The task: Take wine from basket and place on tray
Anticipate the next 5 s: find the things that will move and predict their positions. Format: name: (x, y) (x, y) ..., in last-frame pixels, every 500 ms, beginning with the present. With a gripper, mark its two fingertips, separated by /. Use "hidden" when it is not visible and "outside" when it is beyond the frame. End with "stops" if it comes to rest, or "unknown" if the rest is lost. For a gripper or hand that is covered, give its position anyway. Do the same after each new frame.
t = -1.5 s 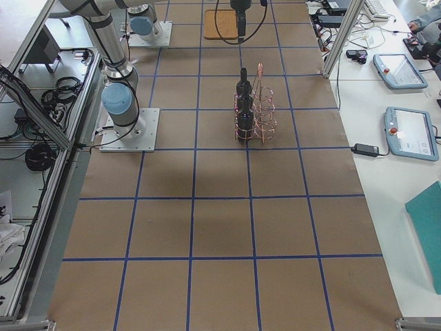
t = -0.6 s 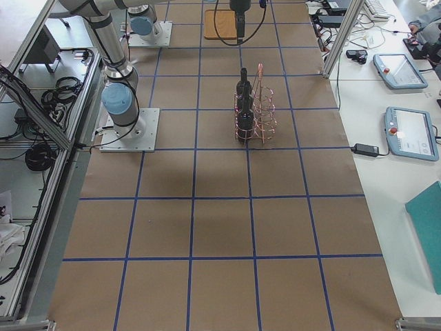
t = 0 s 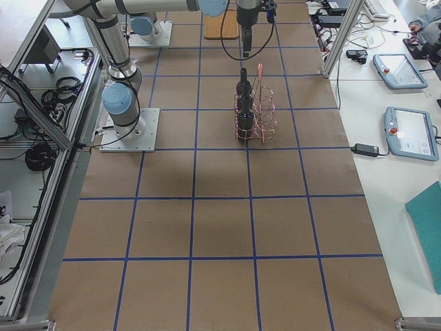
dark wine bottle: (245, 110) (245, 110) (245, 110) (245, 109) (245, 108) (234, 91) (221, 71) (212, 56) (212, 50) (212, 45) (212, 44)
robot's right gripper: (244, 42)/(246, 56) (247, 68)/(248, 83) (248, 80)/(250, 94) (246, 83)/(248, 96) (245, 88)/(246, 93) (247, 68)/(247, 73) (226, 39)/(225, 45) (209, 28)/(208, 33) (215, 24)/(213, 28) (214, 25)/(212, 29) (210, 27)/(208, 31)

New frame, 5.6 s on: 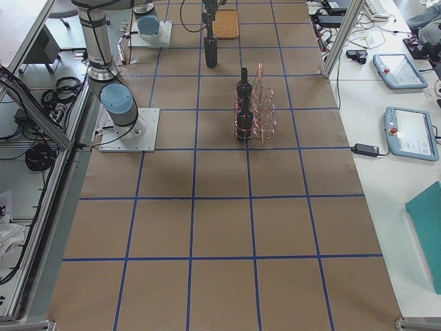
dark wine bottle: (211, 48) (211, 48) (211, 48) (211, 48) (211, 48) (211, 48) (211, 48) (211, 48) (211, 47) (213, 45) (218, 30)
robot's left gripper: outside outside outside outside/(216, 4) (206, 10)/(204, 19) (208, 17)/(205, 26) (209, 22)/(206, 31) (207, 26)/(204, 34) (206, 29)/(204, 34) (208, 29)/(206, 32) (217, 9)/(216, 13)
robot's right gripper: (213, 24)/(209, 31) (230, 18)/(226, 29) (234, 28)/(236, 40) (238, 34)/(240, 47) stops

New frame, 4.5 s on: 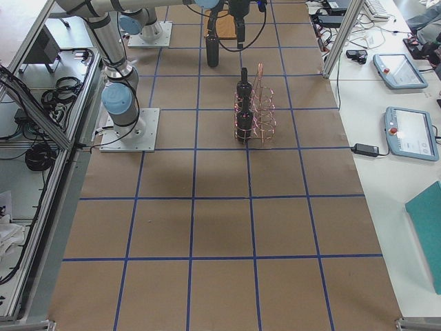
dark wine bottle: (212, 47) (218, 32) (224, 17) (227, 5) (224, 6) (224, 8) stops
robot's left gripper: (207, 29)/(206, 33) (216, 12)/(215, 15) outside outside outside outside outside outside outside outside outside

